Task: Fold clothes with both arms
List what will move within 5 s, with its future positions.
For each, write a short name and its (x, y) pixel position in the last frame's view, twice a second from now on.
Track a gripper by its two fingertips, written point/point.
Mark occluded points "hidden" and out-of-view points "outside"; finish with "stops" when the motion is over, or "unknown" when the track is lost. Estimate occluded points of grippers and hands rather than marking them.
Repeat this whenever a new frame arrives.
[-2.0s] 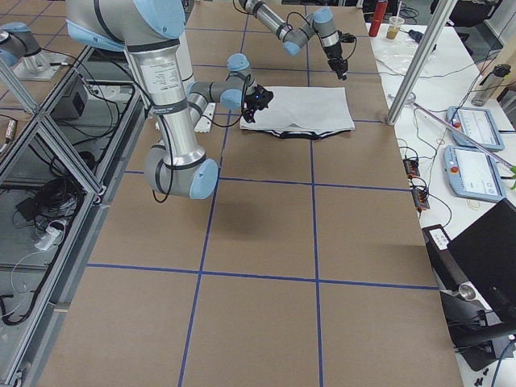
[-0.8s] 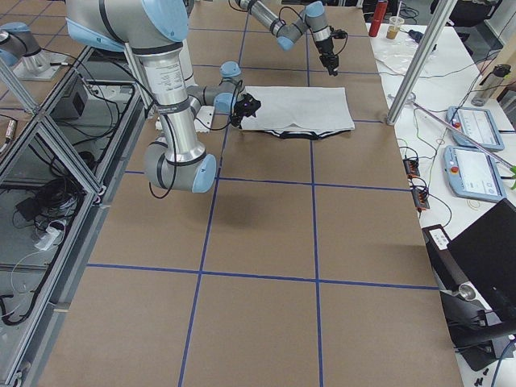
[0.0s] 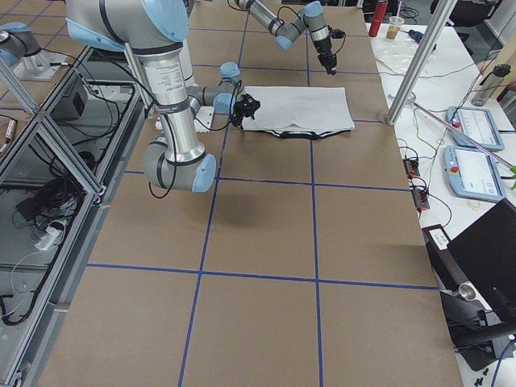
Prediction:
robot's left gripper: (330, 75)/(334, 75) (329, 74)/(333, 75) (328, 73)/(332, 74) (311, 70)/(315, 70) (275, 75)/(280, 75) (248, 83)/(253, 84) (240, 87)/(246, 89) (239, 88)/(244, 90) (237, 89)/(242, 91) (239, 90)/(239, 90) (235, 84)/(235, 84)
robot's right gripper: (253, 119)/(242, 129) (253, 121)/(244, 128) (252, 121)/(251, 122) (253, 117)/(252, 118) (246, 117)/(245, 118) (244, 117)/(243, 118) (244, 117)/(243, 118) (244, 117)/(243, 118) (243, 116)/(242, 116) (243, 116)/(242, 117) (239, 122)/(238, 123)

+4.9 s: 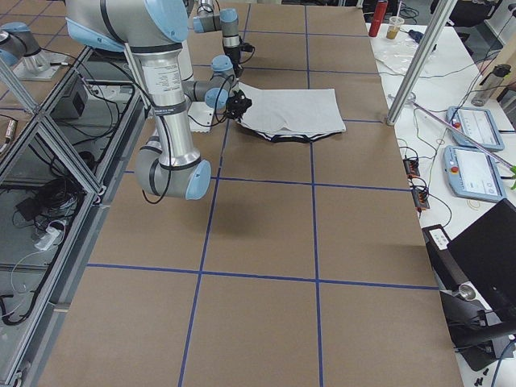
grey shirt with black trim: (291, 114) (286, 116) (281, 117) (275, 119) (280, 120) (286, 121) (292, 122) stops
robot's left gripper: (236, 86)/(236, 86) (230, 82)/(230, 83) (228, 80)/(228, 80) (248, 78)/(249, 78) (282, 77)/(282, 77) (296, 85)/(296, 85) (306, 89)/(306, 89) (322, 81)/(326, 82) (323, 73)/(326, 76) (328, 48)/(326, 53) (328, 14)/(322, 21)
robot's right gripper: (241, 121)/(240, 122) (225, 123)/(224, 123) (217, 117)/(216, 118) (238, 112)/(237, 112) (271, 115)/(270, 116) (293, 119)/(292, 120) (308, 124)/(305, 126) (341, 130)/(331, 141) (351, 149)/(341, 165) (352, 194)/(348, 215) (342, 230)/(344, 255)

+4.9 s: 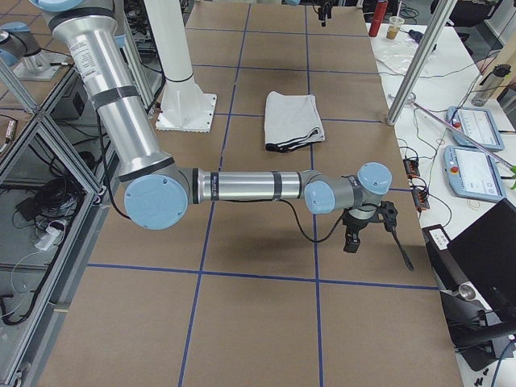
robot's left gripper: (329, 20)/(324, 27) outside/(315, 6) outside outside outside outside stops
robot's right gripper: (345, 225)/(346, 249) (327, 241)/(328, 268) (320, 242)/(322, 269) (314, 245)/(316, 273) (311, 246)/(315, 273) (310, 238)/(314, 264) stops

